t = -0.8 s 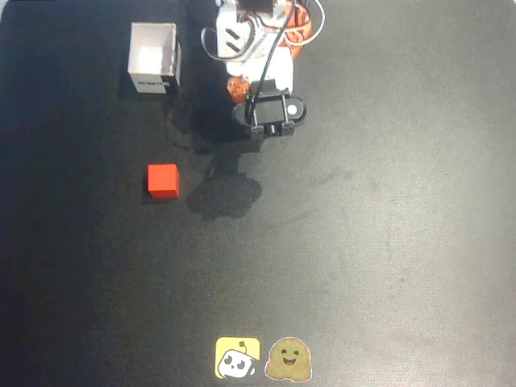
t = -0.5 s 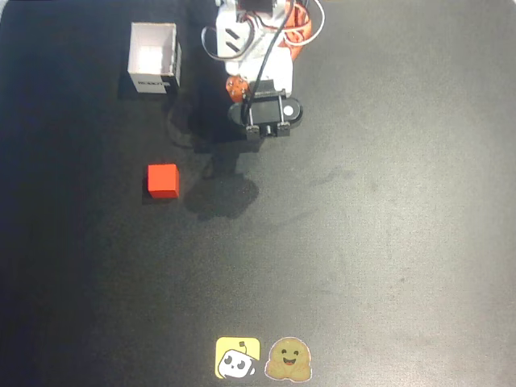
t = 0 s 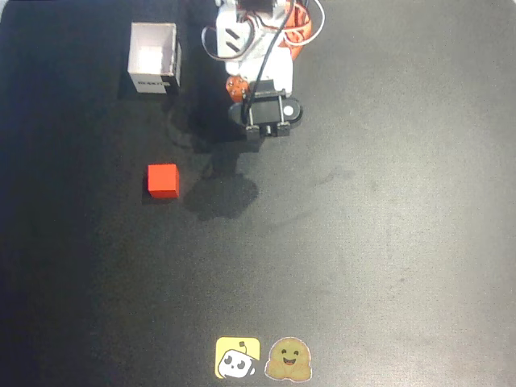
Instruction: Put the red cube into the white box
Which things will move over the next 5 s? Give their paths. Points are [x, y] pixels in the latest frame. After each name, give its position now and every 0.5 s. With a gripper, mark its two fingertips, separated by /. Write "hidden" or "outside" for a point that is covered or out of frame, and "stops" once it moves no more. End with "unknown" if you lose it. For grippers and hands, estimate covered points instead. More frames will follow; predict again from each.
red cube: [163, 181] [163, 181] hidden [163, 181] [163, 173] [164, 162] [164, 152] [158, 104] [152, 55] [152, 50] [156, 64]
gripper: [262, 133]/[262, 133] [231, 127]/[231, 127] [179, 163]/[178, 163] [173, 173]/[146, 172] [181, 182]/[147, 181] [183, 190]/[167, 189] [174, 157]/[161, 149] [154, 70]/[150, 55] [149, 47]/[146, 32] [142, 48]/[136, 28] [180, 150]/[180, 150]

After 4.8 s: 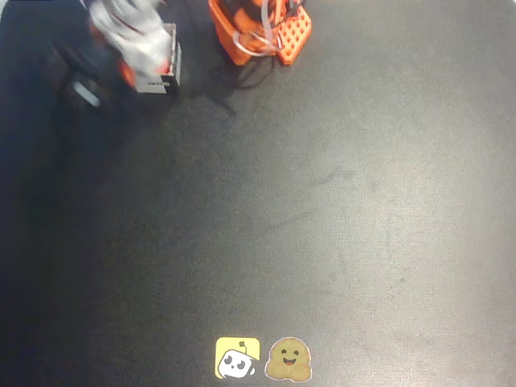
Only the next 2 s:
gripper: [140, 97]/[139, 97] [240, 163]/[239, 163] [265, 135]/[264, 135] stops

